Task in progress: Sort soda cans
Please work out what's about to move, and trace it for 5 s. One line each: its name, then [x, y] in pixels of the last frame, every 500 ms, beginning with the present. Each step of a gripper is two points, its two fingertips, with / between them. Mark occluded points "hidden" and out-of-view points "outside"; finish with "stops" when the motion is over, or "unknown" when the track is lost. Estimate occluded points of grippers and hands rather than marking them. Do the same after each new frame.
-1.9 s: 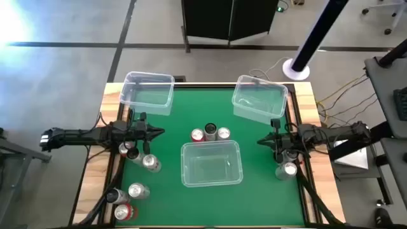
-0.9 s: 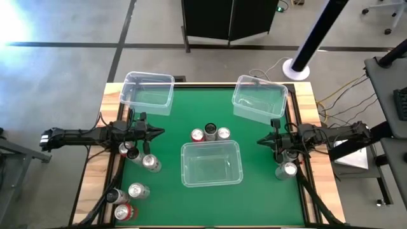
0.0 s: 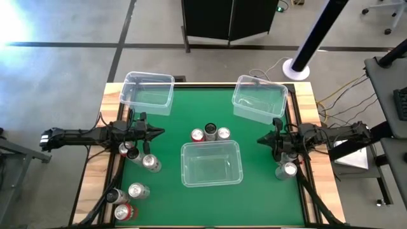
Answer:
clear plastic bin: [211, 163] [211, 163] [211, 163] [211, 163] [211, 163] [211, 163] [211, 163] [205, 173] [192, 110] [200, 83] [212, 88]
right gripper: [257, 141]/[257, 142] [261, 139]/[261, 141] [241, 133]/[241, 141] [222, 141]/[223, 153] [213, 162]/[214, 174] [213, 171]/[214, 178] [214, 179]/[214, 183] [212, 189]/[212, 192] [195, 124]/[195, 126] [193, 88]/[193, 90] [197, 89]/[197, 91]

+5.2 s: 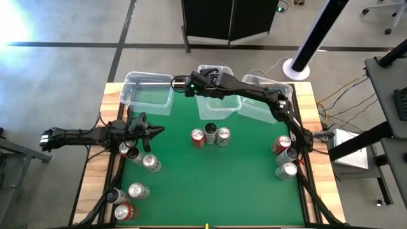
clear plastic bin: [218, 92] [218, 97] [218, 97] [218, 97] [205, 95] [203, 95] [201, 95] [200, 96] [205, 97] [210, 98] [212, 99]
left gripper: [165, 127]/[165, 129] [165, 127]/[165, 129] [165, 127]/[165, 129] [165, 127]/[165, 128] [165, 127]/[165, 128] [163, 124]/[163, 126] [162, 121]/[162, 123] [161, 118]/[161, 120] [161, 115]/[161, 117] [160, 113]/[160, 115] [160, 112]/[160, 114]
right gripper: [199, 93]/[199, 95] [198, 97]/[200, 99] [204, 88]/[200, 96] [231, 95]/[227, 104] [226, 106]/[225, 108] [222, 108]/[221, 110] [218, 110]/[218, 112] [214, 112]/[215, 114] [215, 115]/[215, 116] [215, 117]/[215, 119] [214, 120]/[214, 121]

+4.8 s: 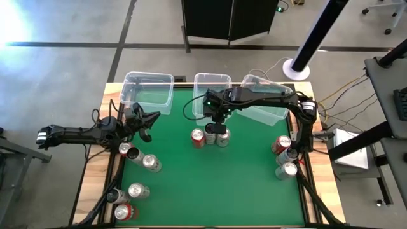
right gripper: [215, 119]/[215, 121] [214, 120]/[214, 122] [213, 119]/[213, 122] [212, 115]/[211, 120] [211, 110]/[210, 118] [224, 106]/[222, 115] [248, 105]/[245, 112] [250, 106]/[248, 109] [244, 102]/[242, 105] [238, 98]/[237, 100] [237, 95]/[236, 97]

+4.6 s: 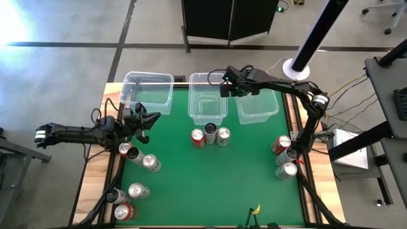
clear plastic bin: [148, 93] [148, 93] [148, 93] [148, 93] [148, 93] [148, 93] [153, 96] [158, 99] [161, 98] stops
left gripper: [160, 113]/[160, 114] [163, 113]/[163, 115] [165, 113]/[165, 115] [167, 106]/[167, 108] [169, 98]/[168, 100] [170, 89]/[169, 91] [165, 104]/[164, 106] [159, 120]/[159, 122] [161, 120]/[161, 122] [162, 119]/[162, 121] [163, 115]/[163, 121]
right gripper: [237, 97]/[236, 99] [237, 95]/[236, 97] [237, 93]/[237, 95] [241, 101]/[239, 105] [247, 111]/[243, 118] [252, 122]/[246, 132] [253, 124]/[247, 133] stops

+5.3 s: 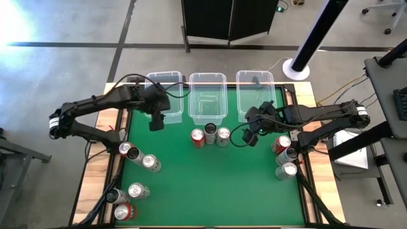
left gripper: [163, 109]/[163, 122] [165, 104]/[168, 116] [165, 107]/[169, 119] [165, 120]/[166, 123] [165, 119]/[166, 122] [165, 118]/[165, 121] [165, 113]/[165, 120] [169, 108]/[168, 119] [167, 111]/[165, 121] stops
right gripper: [252, 126]/[247, 134] [253, 130]/[249, 140] [255, 133]/[250, 143] [256, 135]/[251, 145] [254, 134]/[248, 144] [253, 133]/[247, 143] [243, 129]/[237, 141] [218, 127]/[212, 140] [211, 129]/[205, 141] stops

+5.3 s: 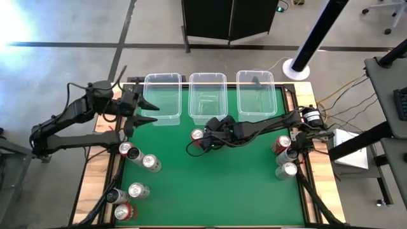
silver can with black top: hidden hidden [212, 151] [247, 106] [252, 93] [251, 90] stops
left gripper: [160, 109]/[158, 120] [158, 113]/[155, 123] [153, 117]/[150, 127] [153, 114]/[150, 124] [151, 112]/[148, 122] [150, 112]/[148, 122] [151, 112]/[149, 122] [152, 112]/[149, 122] [162, 105]/[158, 116] [176, 118]/[170, 129] [179, 123]/[172, 135]
right gripper: [212, 130]/[207, 139] [212, 136]/[207, 145] [216, 144]/[211, 154] [251, 100]/[244, 109] [257, 88]/[250, 97] [256, 86]/[248, 95] [256, 84]/[248, 95] [260, 81]/[253, 95] [279, 119]/[272, 132] [284, 137]/[280, 153] [284, 141]/[280, 156]

